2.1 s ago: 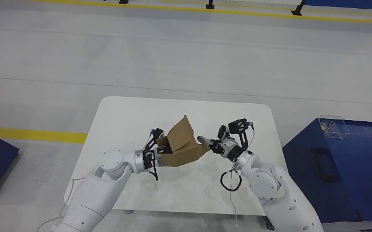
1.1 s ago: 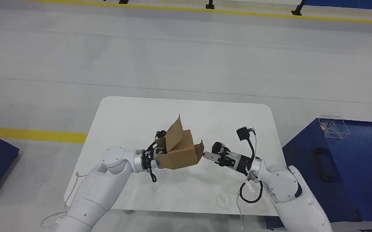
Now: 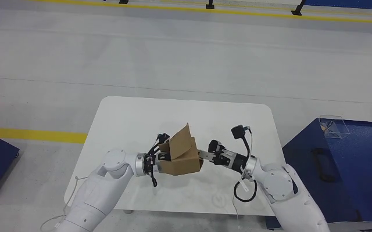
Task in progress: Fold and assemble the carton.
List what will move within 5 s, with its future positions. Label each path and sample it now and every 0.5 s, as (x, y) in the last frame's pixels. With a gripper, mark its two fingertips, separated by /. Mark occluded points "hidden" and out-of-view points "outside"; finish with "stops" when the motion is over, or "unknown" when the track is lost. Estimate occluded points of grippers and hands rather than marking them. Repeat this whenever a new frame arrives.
brown cardboard carton: (181, 155) (181, 156) (180, 156) (180, 157) (180, 157) (182, 156) (192, 148) (201, 130) (183, 151) (182, 158) (181, 165)
robot's left gripper: (193, 160)/(193, 160) (194, 162)/(194, 161) (194, 162)/(194, 162) (194, 162)/(194, 162) (194, 163)/(194, 162) (194, 163)/(194, 162) (205, 156)/(205, 156) (211, 141)/(211, 140) (197, 158)/(196, 158) (188, 177)/(185, 175) (206, 178)/(176, 154)
robot's right gripper: (199, 153)/(209, 145) (199, 152)/(210, 144) (199, 155)/(209, 149) (199, 152)/(208, 149) (234, 130)/(235, 135) (258, 119)/(255, 127) stops

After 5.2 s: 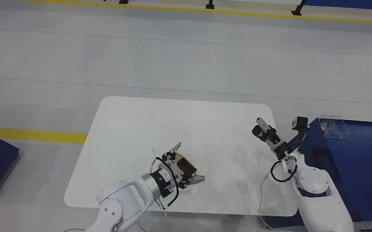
robot's left gripper: (203, 178)/(179, 143) (186, 171)/(167, 143) (187, 172)/(168, 147) (150, 187)/(176, 175) (151, 185)/(181, 173) (153, 184)/(183, 172) (158, 182)/(187, 169) (145, 180)/(170, 160) (153, 175)/(176, 154) (160, 173)/(183, 157) (158, 170)/(180, 153)
robot's right gripper: (258, 119)/(255, 127) (258, 119)/(255, 127) (258, 119)/(255, 127) (204, 147)/(224, 138) (189, 163)/(212, 148) (187, 167)/(209, 152) (188, 163)/(210, 148) (197, 168)/(218, 150) (196, 176)/(216, 157) (194, 161)/(217, 148) (196, 162)/(219, 148)

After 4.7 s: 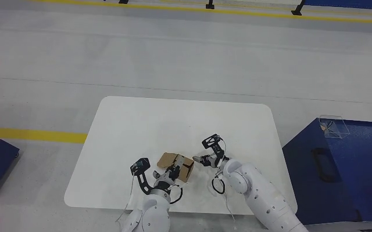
brown cardboard carton: (177, 166) (175, 165) (173, 164) (172, 164) (172, 164) (171, 163) (170, 161) (171, 159) (176, 161) (179, 162) (180, 162)
robot's left gripper: (160, 173)/(183, 157) (157, 166)/(177, 148) (163, 164)/(177, 145) (167, 176)/(172, 161) (167, 176)/(164, 162) (162, 171)/(158, 158) (155, 162)/(148, 156) (157, 155)/(150, 155) (173, 157)/(173, 157) (166, 156)/(175, 151) (163, 165)/(184, 153)
robot's right gripper: (193, 158)/(216, 145) (194, 168)/(215, 152) (187, 157)/(210, 143) (187, 156)/(209, 144) (187, 156)/(209, 144) (187, 156)/(209, 144) (187, 156)/(209, 144) (187, 156)/(209, 144) (187, 156)/(209, 144) (189, 152)/(212, 140) (197, 151)/(223, 141)

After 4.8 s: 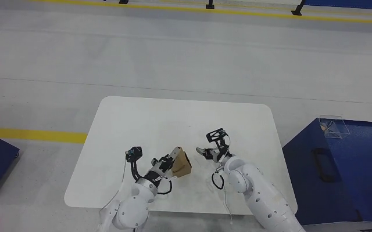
brown cardboard carton: (180, 162) (180, 162) (180, 162) (180, 162) (181, 162) (183, 162) (184, 162) (185, 162) stops
robot's left gripper: (161, 161)/(179, 148) (163, 166)/(183, 153) (158, 170)/(180, 153) (166, 170)/(183, 155) (169, 165)/(180, 154) (173, 167)/(182, 159) (174, 167)/(183, 159) (175, 167)/(185, 159) stops
robot's right gripper: (196, 149)/(221, 139) (197, 151)/(222, 141) (196, 146)/(221, 141) (195, 149)/(220, 142) (190, 151)/(214, 144) (190, 148)/(215, 143) (193, 145)/(218, 141) (189, 150)/(214, 144) (188, 153)/(213, 146) (190, 152)/(215, 146) (194, 149)/(219, 144)

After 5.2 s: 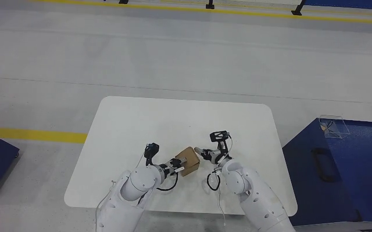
robot's left gripper: (175, 168)/(186, 158) (175, 168)/(187, 157) (178, 167)/(188, 158) (178, 168)/(188, 159) (177, 168)/(188, 158) (177, 168)/(188, 157) (176, 167)/(187, 157) (173, 162)/(187, 152) (166, 161)/(189, 154) (170, 147)/(197, 168) (173, 150)/(194, 176)
robot's right gripper: (194, 149)/(219, 144) (192, 153)/(217, 147) (191, 152)/(216, 147) (192, 151)/(217, 146) (193, 149)/(217, 145) (190, 152)/(214, 146) (190, 153)/(214, 147) (192, 151)/(216, 146) (197, 146)/(221, 143) (211, 137)/(233, 139) (212, 137)/(234, 140)

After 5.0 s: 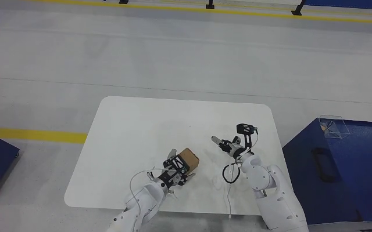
brown cardboard carton: (187, 162) (187, 161) (185, 148) (183, 153) (181, 158) (183, 160) stops
robot's left gripper: (173, 150)/(194, 176) (179, 150)/(192, 165) (178, 142)/(191, 153) (175, 143)/(186, 154) (187, 159)/(187, 165) (192, 162)/(193, 176) (172, 146)/(190, 165) (176, 146)/(177, 148) (179, 151)/(179, 152) stops

